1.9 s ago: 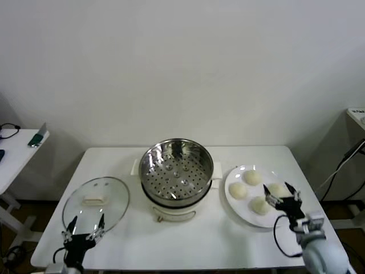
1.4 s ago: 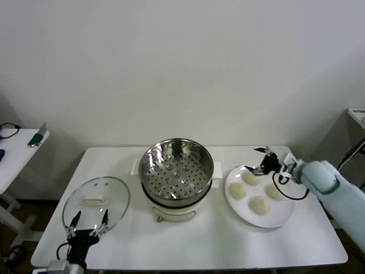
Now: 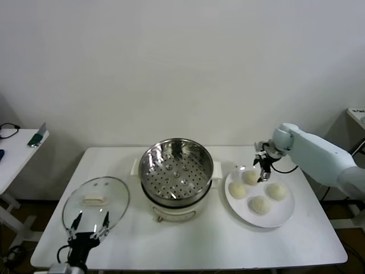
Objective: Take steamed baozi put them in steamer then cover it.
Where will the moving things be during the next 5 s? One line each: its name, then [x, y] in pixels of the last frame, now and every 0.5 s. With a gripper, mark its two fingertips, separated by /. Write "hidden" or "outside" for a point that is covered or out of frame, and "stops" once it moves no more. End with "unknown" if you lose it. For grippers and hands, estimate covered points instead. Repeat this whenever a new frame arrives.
white baozi: [253, 178] [251, 176] [248, 169] [221, 133] [182, 147] [180, 150] [179, 154] [177, 156] stops
robot's left gripper: [83, 212]/[109, 210] [83, 212]/[109, 211] [86, 213]/[112, 212] [83, 211]/[110, 210] [82, 207]/[108, 206] [81, 207]/[108, 206] [81, 206]/[108, 205] [83, 205]/[110, 205] [83, 204]/[110, 204] [81, 206]/[108, 205] [80, 207]/[107, 206]
robot's right gripper: [256, 169]/[259, 186] [255, 171]/[257, 186] [247, 154]/[252, 169] [202, 128]/[217, 141] [174, 146]/[192, 150] [171, 155]/[189, 157] [169, 154]/[189, 157] [199, 138]/[218, 149] [241, 159]/[252, 178] [244, 178]/[249, 197] [240, 180]/[244, 198]

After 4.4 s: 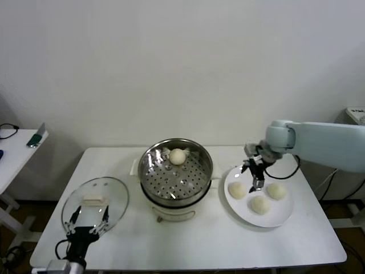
white baozi: [238, 190] [237, 190] [237, 187] [235, 174] [210, 145] [168, 157] [163, 166] [159, 172] stops
robot's right gripper: [245, 177]/[251, 196] [240, 179]/[243, 198] [240, 182]/[242, 197] [242, 161]/[245, 175] [198, 136]/[201, 152] [165, 154]/[168, 170] [160, 164]/[163, 180] [179, 149]/[185, 168] [245, 160]/[253, 180] [260, 185]/[267, 205] [263, 195]/[268, 214]

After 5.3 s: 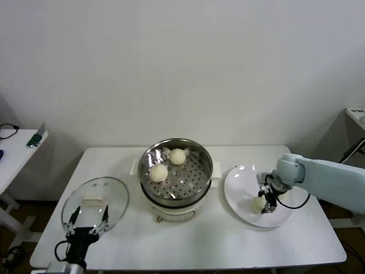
white baozi: [259, 204] [253, 176] [198, 147] [176, 183] [176, 189] stops
white baozi: [277, 191] [277, 191] [277, 191] [277, 191] [277, 191] [277, 191] [277, 191] [277, 191] [277, 191] [276, 190] [265, 170]
robot's right gripper: [261, 199]/[265, 214] [250, 163]/[256, 177] [189, 145]/[205, 157] [170, 181]/[188, 186] [168, 189]/[189, 193] [178, 163]/[200, 170] [247, 139]/[260, 156] [279, 170]/[287, 189] [280, 182]/[285, 201] [278, 184]/[282, 199] [267, 165]/[271, 180]

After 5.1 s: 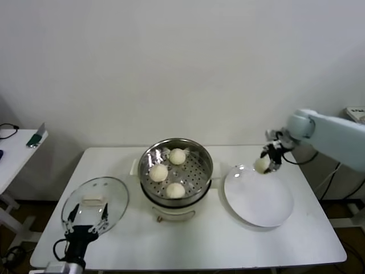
white baozi: [263, 166] [212, 153] [198, 161] [194, 174] stops
robot's left gripper: [80, 202]/[107, 202] [81, 201]/[109, 201] [79, 200]/[107, 200] [79, 200]/[106, 200] [77, 200]/[105, 199] [79, 198]/[107, 198] [75, 193]/[104, 194] [70, 192]/[99, 194] [65, 190]/[88, 200] [80, 194]/[90, 206] [85, 187]/[91, 198]
robot's right gripper: [260, 156]/[264, 171] [209, 142]/[213, 158] [193, 158]/[198, 174] [195, 166]/[200, 181] [193, 150]/[198, 169] [202, 105]/[195, 124] [253, 112]/[235, 123] [275, 163]/[255, 168] [282, 189]/[261, 193] [292, 196]/[270, 198] [296, 198]/[274, 199]

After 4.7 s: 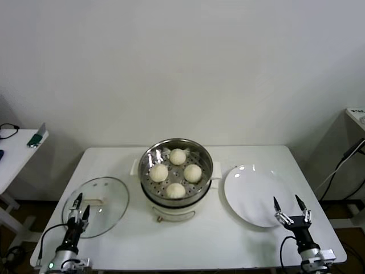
glass lid with white handle: [96, 207] [96, 207] [93, 206] [88, 200] [83, 178] [117, 162] [162, 163] [176, 167] stops
robot's left gripper: [83, 192]/[90, 204] [85, 184]/[91, 196] [90, 187]/[93, 193] [86, 185]/[87, 186] [71, 160]/[72, 161] [103, 139]/[104, 140] [155, 142]/[155, 144] [172, 146]/[172, 148] [172, 148]/[172, 149] [172, 149]/[172, 150] [172, 150]/[172, 154]
robot's right gripper: [294, 197]/[272, 199] [297, 198]/[274, 200] [297, 197]/[274, 198] [298, 195]/[276, 196] [299, 196]/[276, 196] [297, 192]/[274, 193] [297, 187]/[275, 188] [300, 184]/[277, 185] stops

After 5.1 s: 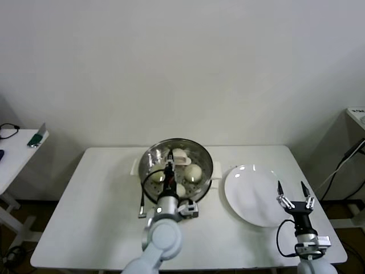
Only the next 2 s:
robot's left gripper: [172, 150]/[173, 155] [165, 143]/[174, 158] [116, 145]/[139, 158] [92, 171]/[118, 175] [88, 186]/[112, 187]
robot's right gripper: [299, 183]/[276, 183] [296, 184]/[273, 184] [292, 184]/[270, 184] [288, 189]/[266, 189] [285, 193]/[263, 193]

